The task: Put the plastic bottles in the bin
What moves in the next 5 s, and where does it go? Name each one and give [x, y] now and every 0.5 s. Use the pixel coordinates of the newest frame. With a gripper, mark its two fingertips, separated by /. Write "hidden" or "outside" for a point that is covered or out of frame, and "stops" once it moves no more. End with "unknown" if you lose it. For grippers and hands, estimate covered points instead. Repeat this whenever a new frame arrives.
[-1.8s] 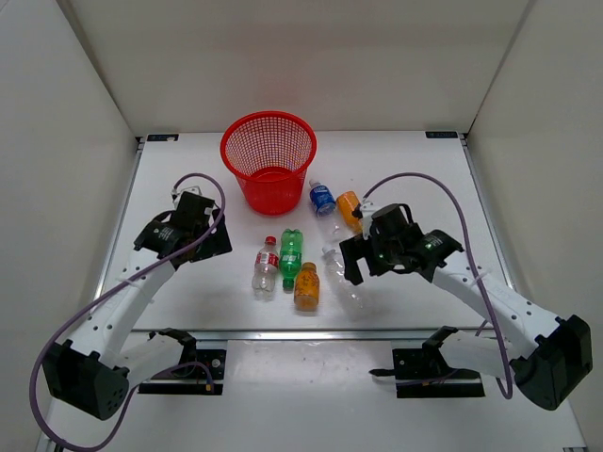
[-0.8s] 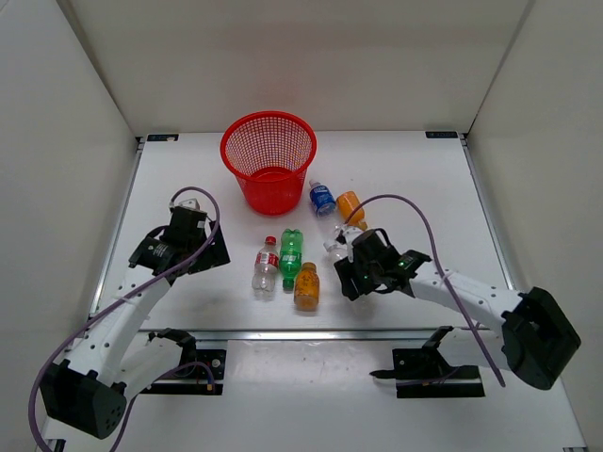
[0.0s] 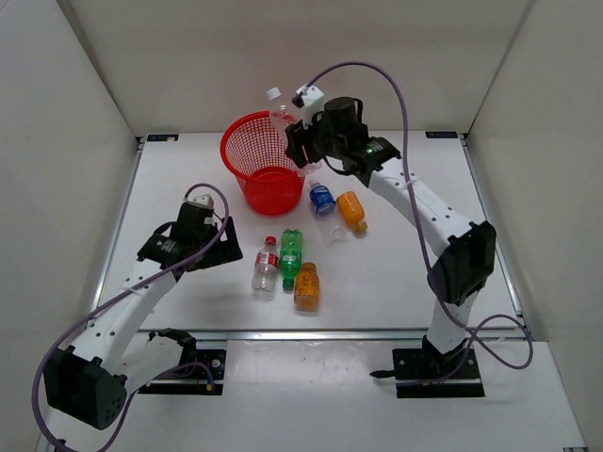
clear unlabelled bottle: [294, 133] [274, 133] [270, 147] [269, 160] stops
clear bottle with red label: [266, 267] [266, 267] [266, 267] [266, 267] [256, 260] [250, 187] [250, 144] [254, 162] stops
plain orange bottle: [351, 212] [351, 212] [351, 212] [351, 212] [351, 212] [351, 212] [351, 212] [351, 212] [353, 210] [359, 194] [335, 154]
robot's left gripper: [209, 261]/[240, 253] [221, 264]/[250, 257] [240, 264]/[268, 258] [244, 269]/[272, 264] [247, 270]/[269, 266] [243, 214]/[265, 212] [248, 145]/[271, 139] [239, 141]/[270, 133] [235, 233]/[266, 231] [214, 240]/[245, 232] [213, 256]/[242, 247]
robot's right gripper: [288, 151]/[303, 140] [268, 138]/[283, 128] [263, 165]/[291, 148] [331, 181]/[366, 167] [382, 230]/[418, 231] [386, 243]/[421, 244] [368, 237]/[400, 231] [358, 213]/[386, 202] [350, 213]/[371, 203] [348, 211]/[364, 204] [345, 141]/[365, 133]

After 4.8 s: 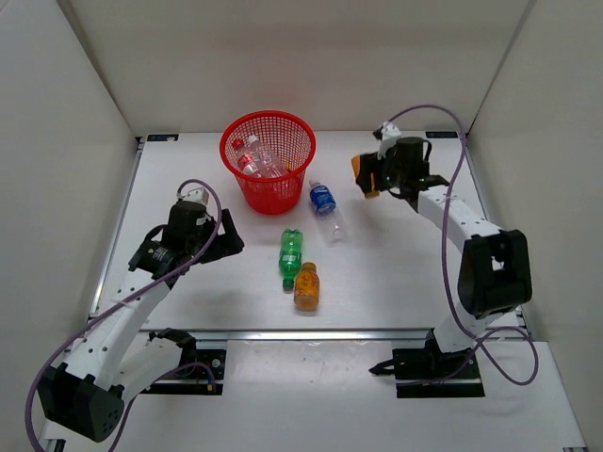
clear bottle with red label: [251, 164] [251, 164] [253, 171] [255, 175] [255, 175] hidden [258, 177] stops
plain orange bottle: [366, 176] [281, 115] [277, 168] [274, 191] [274, 191] hidden [274, 191] stops
green bottle: [291, 258] [291, 258] [291, 258] [291, 258] [289, 253] [278, 189] [254, 146] [250, 161] [250, 168] stops
clear bottle with blue label: [326, 212] [326, 212] [326, 212] [326, 212] [326, 212] [326, 212] [326, 212] [326, 212] [324, 206] [329, 195] [321, 112]
robot's left gripper: [212, 251]/[242, 243] [214, 258]/[244, 249] [228, 258]/[257, 253] [263, 261]/[292, 261] [283, 247]/[303, 248] [278, 197]/[300, 200] [222, 116]/[244, 108] [221, 133]/[255, 124] [226, 245]/[257, 241] [212, 255]/[241, 244] [214, 266]/[242, 256]
robot's right gripper: [358, 181]/[376, 175] [280, 124]/[299, 113] [265, 146]/[294, 130] [343, 185]/[377, 174] [381, 232]/[415, 230] [375, 234]/[408, 230] [356, 219]/[386, 211] [341, 204]/[368, 193] [317, 212]/[339, 200] [314, 216]/[331, 209] [302, 116]/[323, 105]

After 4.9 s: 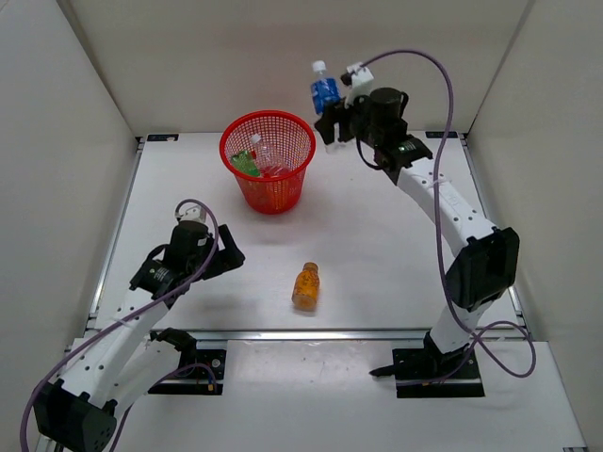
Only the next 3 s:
clear bottle with blue label: [328, 106] [286, 140] [268, 154] [268, 154] [268, 154] [269, 156] [272, 158]
patterned orange bottle: [306, 287] [306, 287] [306, 287] [307, 285] [326, 167] [270, 104] [291, 150]
robot's left gripper: [214, 266]/[242, 256] [217, 266]/[247, 260] [267, 262]/[296, 266] [295, 287]/[320, 296] [323, 182]/[348, 188] [269, 118]/[293, 111] [255, 147]/[287, 143]
robot's right gripper: [315, 125]/[336, 115] [266, 150]/[292, 133] [313, 153]/[345, 135] [399, 220]/[435, 220] [413, 220]/[451, 223] [414, 224]/[451, 228] [414, 231]/[451, 235]

